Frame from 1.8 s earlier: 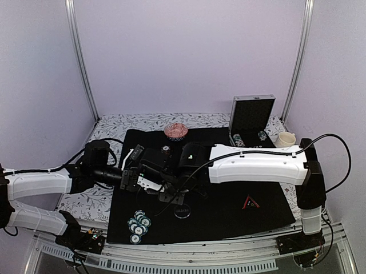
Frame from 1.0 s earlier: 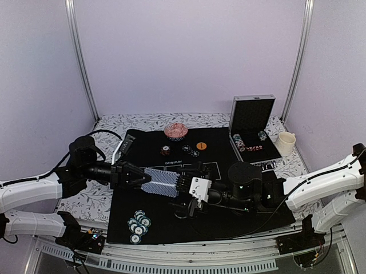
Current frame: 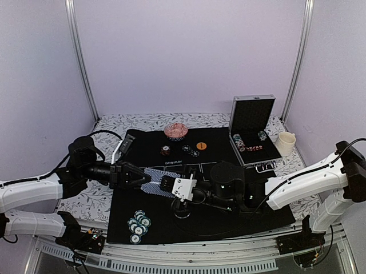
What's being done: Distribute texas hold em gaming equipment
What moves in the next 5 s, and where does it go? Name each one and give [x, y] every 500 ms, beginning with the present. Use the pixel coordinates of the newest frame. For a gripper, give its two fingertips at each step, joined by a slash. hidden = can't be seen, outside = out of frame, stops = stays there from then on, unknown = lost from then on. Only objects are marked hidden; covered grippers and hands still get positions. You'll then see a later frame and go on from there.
blue-backed deck of cards: [161, 183] [160, 182] [160, 182] [161, 181] [162, 182] [162, 183] [163, 183] [164, 183] [170, 183] [176, 182] [186, 175]
blue-backed playing card: hidden hidden hidden hidden hidden [161, 182] [162, 182] [162, 180] [160, 172] [158, 162] [154, 142]
left gripper: [152, 178]/[151, 181] [156, 178]/[154, 181] [159, 178]/[158, 182] [160, 177]/[158, 181] [158, 176]/[156, 180] [155, 174]/[153, 178] [153, 174]/[152, 178] [151, 173]/[150, 176] [148, 165]/[147, 168] [145, 155]/[145, 158] [142, 137]/[141, 140]
right gripper: [161, 182]/[162, 189] [159, 182]/[160, 189] [158, 182]/[159, 189] [159, 181]/[161, 187] [161, 181]/[162, 188] [163, 181]/[163, 188] [163, 181]/[164, 188] [165, 180]/[165, 188] [171, 178]/[171, 186] [178, 175]/[177, 184] [189, 169]/[188, 177]

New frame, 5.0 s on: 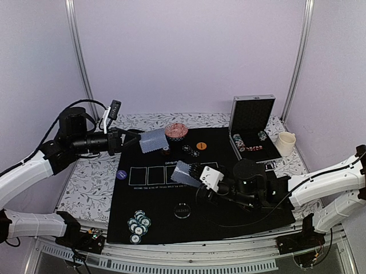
blue-backed deck of cards: [187, 174] [200, 165] [205, 167] [205, 168] [204, 168] [205, 168] [202, 167] [192, 169] [185, 171] stops
blue-backed playing card: [153, 140] [163, 136] [187, 135] [201, 135] [212, 145] [213, 150] stops
left gripper: [141, 136]/[141, 139] [154, 132]/[153, 135] [179, 132]/[178, 134] [194, 131]/[193, 134] [206, 141]/[205, 144] [205, 125]/[204, 128] [190, 129]/[189, 131] [181, 151]/[179, 154] [182, 162]/[181, 166] [182, 165]/[180, 169] [179, 162]/[178, 165]
right gripper: [190, 169]/[189, 177] [205, 156]/[203, 166] [208, 157]/[206, 168] [207, 158]/[205, 168] [206, 158]/[205, 168] [206, 156]/[205, 168] [203, 155]/[202, 167] [193, 157]/[193, 169] [185, 159]/[186, 171] stops

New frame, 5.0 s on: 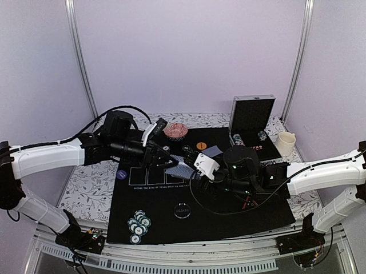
blue-backed deck of cards: [185, 171] [186, 171] [190, 172] [195, 172] [198, 171] [197, 171] [194, 171] [190, 172] [184, 173] [179, 175] [178, 175]
blue-backed playing card: [181, 167] [182, 167] [178, 164] [159, 166] [133, 180] [120, 189] stops
left gripper: [179, 162]/[178, 164] [176, 160]/[175, 163] [168, 157]/[168, 159] [149, 161]/[148, 164] [125, 177]/[124, 179] [112, 183]/[111, 185] [114, 163]/[113, 165] [130, 147]/[129, 150] [156, 154]/[156, 157] [167, 165]/[166, 168] [172, 169]/[171, 172]
right gripper: [185, 158]/[186, 171] [186, 158]/[187, 171] [190, 160]/[190, 172] [196, 162]/[196, 172] [200, 162]/[199, 172] [199, 162]/[198, 171] [196, 162]/[195, 172] [191, 162]/[190, 173] [185, 163]/[184, 174] [180, 164]/[180, 175] [179, 164]/[179, 175]

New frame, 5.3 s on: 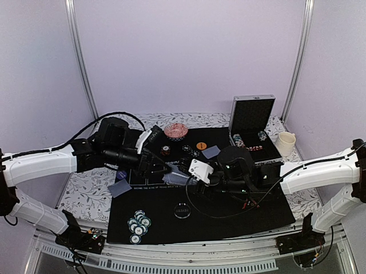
blue-backed deck of cards: [179, 175] [180, 175] [180, 175] [182, 176] [184, 176] [185, 176] [185, 176] [185, 176] [185, 176] [185, 176] [189, 175]
right gripper: [180, 164]/[180, 175] [180, 164]/[180, 175] [181, 164]/[181, 175] [183, 165]/[183, 176] [186, 166]/[185, 176] [187, 166]/[185, 176] [187, 166]/[186, 176] [187, 166]/[186, 176] [187, 166]/[186, 176] [187, 166]/[186, 176] [191, 165]/[189, 175]

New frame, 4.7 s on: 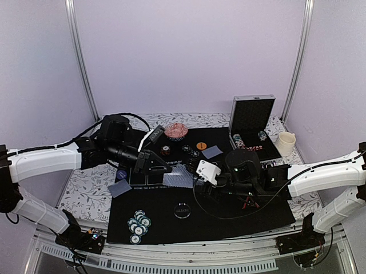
blue-backed deck of cards: [185, 176] [192, 172] [201, 166] [209, 159] [214, 160] [217, 161] [218, 162] [218, 162] [218, 162] [213, 163] [195, 169]
blue-backed playing card: [178, 176] [174, 168] [180, 153] [195, 144] [210, 146] [212, 145] [214, 150] stops
left gripper: [172, 168]/[172, 172] [167, 160]/[166, 163] [173, 148]/[172, 151] [189, 141]/[188, 143] [206, 144]/[205, 146] [208, 143]/[208, 146] [210, 147]/[209, 151] [209, 147]/[208, 150] [205, 135]/[204, 138] [192, 132]/[191, 135] [177, 153]/[176, 156]
right gripper: [187, 166]/[186, 176] [194, 162]/[193, 172] [202, 154]/[201, 166] [211, 147]/[210, 159] [216, 147]/[215, 160] [219, 148]/[218, 161] [220, 149]/[218, 162] [220, 149]/[218, 162] [220, 149]/[218, 162] [215, 150]/[213, 163] [196, 157]/[195, 169]

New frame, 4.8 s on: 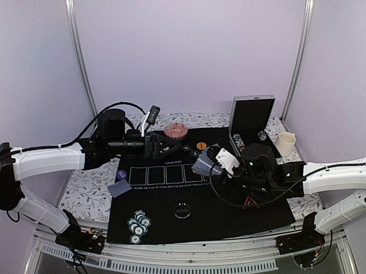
blue-backed deck of cards: [206, 164] [181, 174] [160, 182] [160, 182] [160, 183] [162, 182] [164, 182] [174, 183] [185, 181] [190, 180] [191, 180]
blue-backed playing card: hidden hidden hidden hidden hidden [161, 180] [162, 179] [157, 174] [134, 176] [120, 187] [119, 189]
left gripper: [182, 145]/[181, 148] [172, 162]/[170, 166] [163, 176]/[160, 181] [160, 179]/[158, 182] [158, 178]/[157, 182] [153, 175]/[152, 179] [153, 174]/[152, 177] [147, 170]/[147, 173] [126, 175]/[125, 177] [113, 186]/[112, 188] [108, 190]/[107, 192]
right gripper: [209, 152]/[207, 164] [181, 163]/[181, 174] [159, 171]/[160, 183] [159, 172]/[160, 183] [161, 174]/[161, 184] [163, 173]/[162, 183] [164, 173]/[164, 183] [174, 174]/[174, 184] [186, 172]/[185, 181] [192, 171]/[191, 180] [194, 171]/[192, 180]

